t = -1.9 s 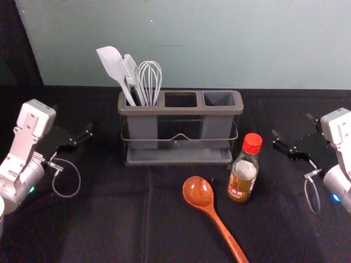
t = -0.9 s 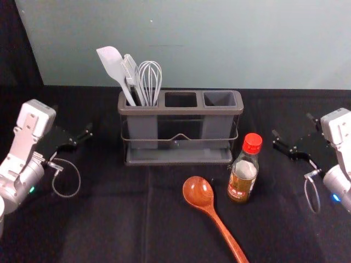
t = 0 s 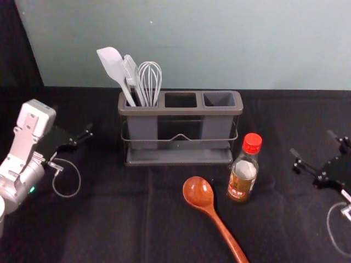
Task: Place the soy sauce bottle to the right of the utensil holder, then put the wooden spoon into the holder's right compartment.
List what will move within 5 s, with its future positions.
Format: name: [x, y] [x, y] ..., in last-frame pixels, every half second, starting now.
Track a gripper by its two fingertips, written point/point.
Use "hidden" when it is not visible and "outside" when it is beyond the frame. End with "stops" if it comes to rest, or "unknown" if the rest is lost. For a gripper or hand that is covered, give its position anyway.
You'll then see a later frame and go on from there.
soy sauce bottle with red cap: [244, 170] [244, 170] [244, 170] [244, 170] [244, 170] [254, 167] [272, 158] [275, 147] [268, 139] [259, 131] [256, 128]
robot's right gripper: [291, 154]/[326, 136] [270, 162]/[301, 141] [239, 156]/[269, 135] [228, 151]/[256, 131] [236, 150]/[253, 137] [250, 146]/[263, 137] [273, 135]/[285, 127] [276, 123]/[288, 116] [266, 110]/[277, 103] [257, 105]/[268, 99] [254, 104]/[265, 97]

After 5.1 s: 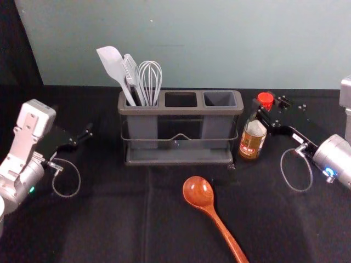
robot's right gripper: [254, 104]/[265, 97] [254, 101]/[277, 88] [258, 101]/[289, 84] [234, 137]/[264, 115] [199, 171]/[226, 147] [198, 171]/[226, 146] [197, 173]/[225, 149] [194, 189]/[222, 166] [200, 204]/[229, 182] [196, 212]/[223, 190] [191, 212]/[218, 190]

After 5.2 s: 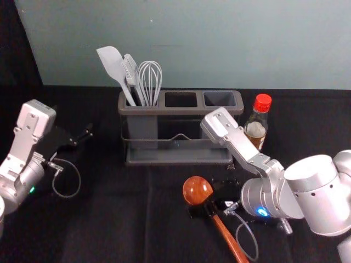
wooden spoon: [214, 216] [214, 216] [214, 216] [214, 216] [214, 216] [214, 216] [214, 216] [215, 216] [216, 215] [217, 205] [220, 188]
robot's right gripper: [189, 210]/[215, 188] [186, 206]/[212, 185] [184, 205]/[211, 184] [184, 205]/[210, 184] [185, 203]/[211, 182] [184, 204]/[210, 183] [183, 203]/[209, 183] [182, 204]/[207, 183] [185, 203]/[206, 184] [188, 196]/[210, 176] [185, 180]/[209, 156]

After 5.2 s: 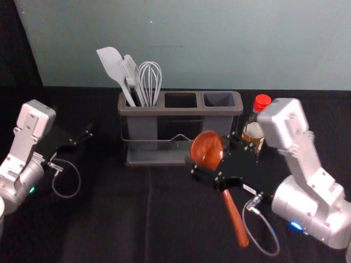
wooden spoon: [220, 182] [225, 171] [228, 171] [243, 106] [239, 69] [233, 44] [222, 46] [217, 65] [216, 86] [214, 93] [213, 98]
robot's right gripper: [189, 162]/[215, 137] [199, 147]/[227, 124] [200, 149]/[228, 126] [216, 86]/[249, 60] [217, 37]/[250, 11] [209, 22]/outside [199, 21]/outside [192, 48]/[221, 25] [194, 68]/[223, 46] [198, 72]/[232, 47] [215, 59]/[255, 36]

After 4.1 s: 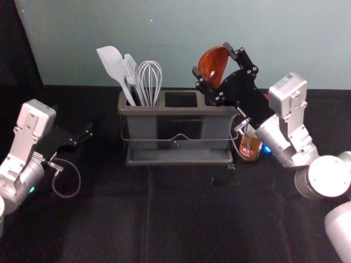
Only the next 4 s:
wooden spoon: [216, 90] [214, 94] [212, 98] [211, 102] stops
robot's right gripper: [195, 71]/[223, 48] [200, 68]/[235, 43] [218, 64]/[259, 40] [260, 89]/[306, 67] [296, 124]/[337, 110] [291, 124]/[328, 110] [278, 119]/[310, 103] [275, 116]/[307, 101] [275, 116]/[307, 101]

